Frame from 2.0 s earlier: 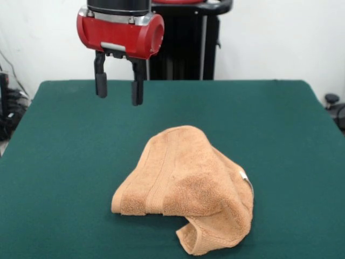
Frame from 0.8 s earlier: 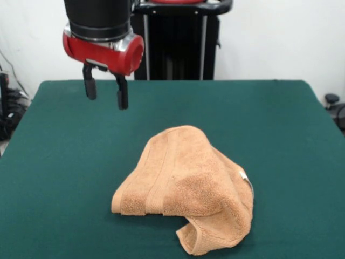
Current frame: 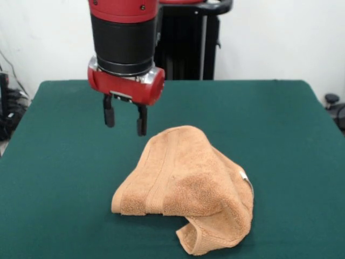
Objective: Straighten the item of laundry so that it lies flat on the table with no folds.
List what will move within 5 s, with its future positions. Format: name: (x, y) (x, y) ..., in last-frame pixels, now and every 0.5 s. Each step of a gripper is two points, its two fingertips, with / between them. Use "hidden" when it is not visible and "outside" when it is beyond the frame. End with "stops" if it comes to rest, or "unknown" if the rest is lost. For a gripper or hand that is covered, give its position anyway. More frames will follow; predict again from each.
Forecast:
gripper: (139, 135)/(116, 128) (160, 151)/(136, 145) (164, 170)/(139, 164) (145, 201)/(118, 193) (118, 243)/(91, 232) outside/(89, 249) outside/(99, 254) outside/(106, 255) outside/(113, 252) (168, 256)/(136, 245) (184, 252)/(151, 241)

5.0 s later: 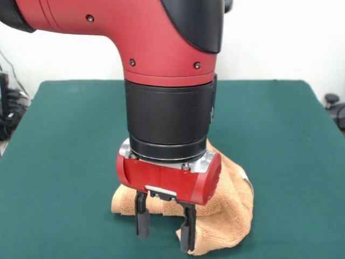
gripper: (176, 255)/(144, 243) (186, 249)/(153, 238) (197, 239)/(164, 229) (208, 243)/(176, 234) (215, 245)/(184, 237) (216, 247)/(186, 239) (219, 255)/(188, 248) outside/(193, 253) (222, 255)/(194, 248) (214, 251)/(186, 244) (216, 245)/(190, 238)

